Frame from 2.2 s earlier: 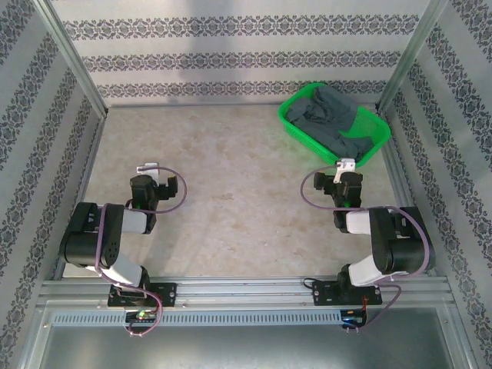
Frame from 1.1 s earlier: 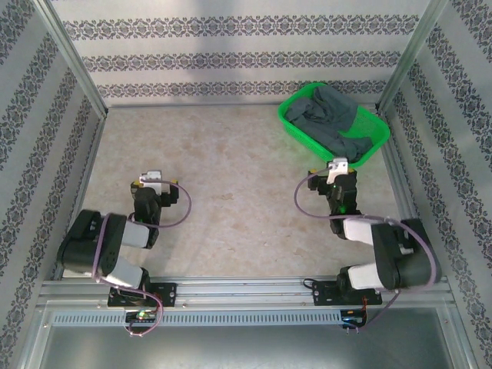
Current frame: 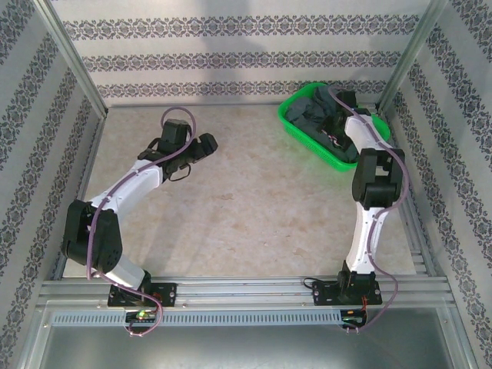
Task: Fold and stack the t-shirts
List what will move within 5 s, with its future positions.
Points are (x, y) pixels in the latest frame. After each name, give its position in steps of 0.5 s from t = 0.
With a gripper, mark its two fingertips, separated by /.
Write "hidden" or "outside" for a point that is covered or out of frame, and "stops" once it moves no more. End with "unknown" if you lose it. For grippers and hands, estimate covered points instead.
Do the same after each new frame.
dark grey t-shirt: (324, 121) (329, 115) (334, 108) (286, 127) (231, 156) (230, 185) (239, 193) (238, 193) (232, 195) (228, 197) (228, 196)
robot's left gripper: (193, 155)/(213, 144) (204, 152)/(218, 144) (204, 150)/(216, 142) (191, 150)/(205, 141) (158, 160)/(175, 146) (178, 187)/(194, 177) (196, 191)/(209, 185) (186, 191)/(186, 191) (163, 196)/(169, 191) (183, 193)/(198, 190) (184, 194)/(184, 194)
robot's right gripper: (323, 132)/(339, 145) (324, 140)/(325, 140) (342, 67)/(342, 67) (283, 34)/(284, 34) (245, 117)/(245, 117) (284, 212)/(291, 213) (290, 197)/(302, 201) (308, 169)/(318, 173) (321, 161)/(330, 166) (275, 197)/(290, 199) (272, 212)/(278, 213)

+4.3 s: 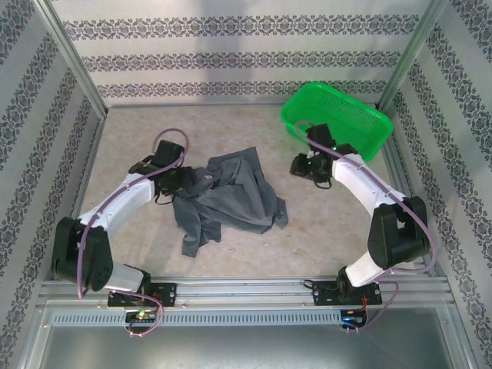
dark grey t-shirt: (228, 197) (228, 196) (228, 195) (228, 192) (230, 192) (228, 193) (223, 196) (221, 196) (223, 181) (226, 157) (227, 148)
robot's left gripper: (176, 186)/(191, 180) (185, 196)/(191, 196) (167, 181)/(167, 181) (146, 187)/(146, 186) (141, 194)/(151, 184) (167, 223)/(174, 216) (153, 204)/(154, 204) (148, 206)/(148, 206) (149, 205)/(149, 205) (137, 152)/(137, 151) (67, 111)/(67, 111)
robot's right gripper: (296, 171)/(308, 175) (269, 209)/(282, 210) (285, 201)/(285, 201) (302, 180)/(302, 180) (291, 170)/(300, 174) (299, 185)/(309, 189) (313, 199)/(323, 204) (311, 213)/(325, 218) (313, 202)/(313, 202) (307, 119)/(308, 119) (348, 79)/(348, 79)

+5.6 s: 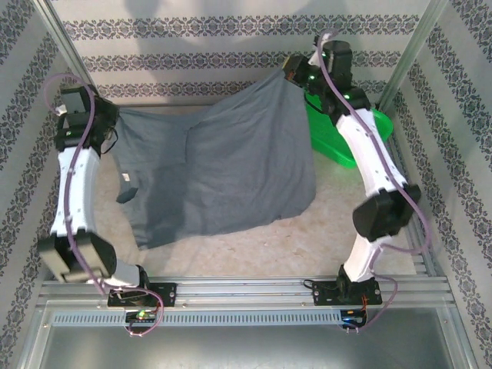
dark grey t-shirt: (221, 165) (178, 82) (178, 91) (193, 138) (201, 166) (201, 166) (201, 166) (201, 166) (201, 165) (200, 165) (207, 176)
green plastic basket: (337, 124) (337, 124) (337, 124) (337, 124) (343, 123) (355, 120) stops
robot's left gripper: (111, 110)/(111, 110) (68, 54)/(68, 53) (91, 137)/(91, 135) (135, 218)/(139, 204) (142, 209)/(145, 197) (150, 216)/(155, 204) (168, 254)/(176, 243) (179, 254)/(179, 254) (163, 248)/(163, 248) (158, 243)/(158, 243) (138, 257)/(139, 257)
robot's right gripper: (288, 63)/(288, 64) (290, 20)/(290, 20) (297, 104)/(297, 104) (291, 177)/(301, 183) (279, 135)/(288, 140) (302, 133)/(310, 140) (296, 162)/(306, 168) (293, 172)/(303, 178) (299, 175)/(310, 180) (304, 177)/(304, 177) (309, 213)/(309, 213)

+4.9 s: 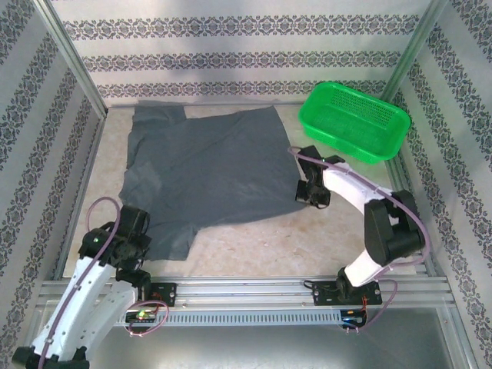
dark grey t-shirt: (206, 175) (212, 179) (211, 170) (208, 165) (208, 164) (208, 164) (208, 164) (216, 169) (223, 175) (230, 180) (230, 180)
robot's left gripper: (142, 252)/(142, 252) (140, 244)/(140, 244) (141, 197)/(141, 196) (135, 179)/(135, 179) (136, 174)/(136, 174) (131, 176)/(139, 165) (130, 225)/(136, 215) (133, 221)/(134, 221) (128, 239)/(128, 239) (155, 210)/(161, 201) (176, 211)/(184, 203)
robot's right gripper: (308, 203)/(309, 203) (309, 217)/(309, 217) (303, 184)/(304, 184) (301, 168)/(302, 168) (298, 162)/(298, 162) (294, 159)/(304, 165) (298, 184)/(310, 190) (305, 194)/(306, 194) (316, 226)/(316, 226) (314, 197)/(320, 201) (313, 191)/(318, 194)

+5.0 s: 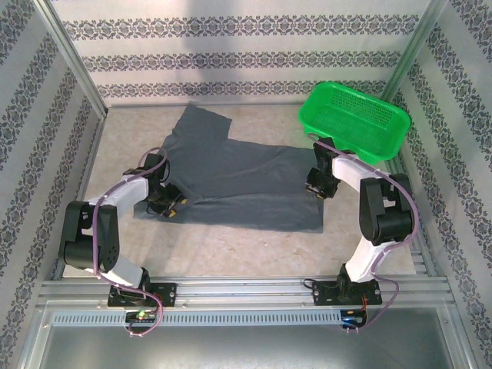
dark grey t-shirt: (230, 180) (230, 180) (230, 180) (230, 180) (230, 180) (231, 179) (224, 184) (215, 191) (206, 198) (203, 202) (203, 202)
robot's left gripper: (176, 211)/(183, 203) (177, 211)/(184, 204) (180, 202)/(180, 202) (191, 173)/(191, 173) (204, 168)/(204, 168) (208, 171)/(208, 171) (196, 171)/(210, 168) (162, 189)/(168, 183) (134, 219)/(139, 211) (132, 196)/(139, 187) (164, 149)/(173, 142)
robot's right gripper: (312, 191)/(318, 194) (319, 194)/(320, 194) (321, 190)/(322, 190) (321, 186)/(322, 187) (320, 189)/(320, 189) (315, 191)/(316, 191) (313, 199)/(315, 201) (304, 215)/(307, 216) (292, 227)/(295, 227) (289, 203)/(297, 205) (290, 158)/(298, 161)

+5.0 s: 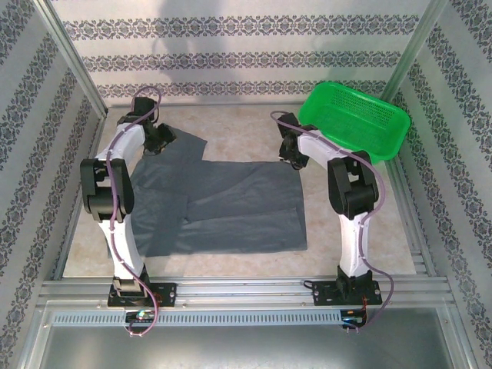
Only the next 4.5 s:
robot's left gripper: (164, 147)/(173, 140) (164, 142)/(173, 135) (162, 138)/(172, 130) (151, 129)/(161, 123) (155, 130)/(165, 123) (160, 132)/(162, 131) (162, 134)/(162, 134) (155, 130)/(155, 130) (144, 155)/(144, 155) (129, 176)/(129, 176)
robot's right gripper: (289, 159)/(297, 162) (292, 161)/(300, 164) (294, 163)/(294, 163) (285, 163)/(286, 163) (285, 164)/(285, 164) (286, 165)/(286, 165) (289, 164)/(290, 165) (291, 162)/(291, 162) (290, 157)/(291, 157) (294, 169)/(294, 169)

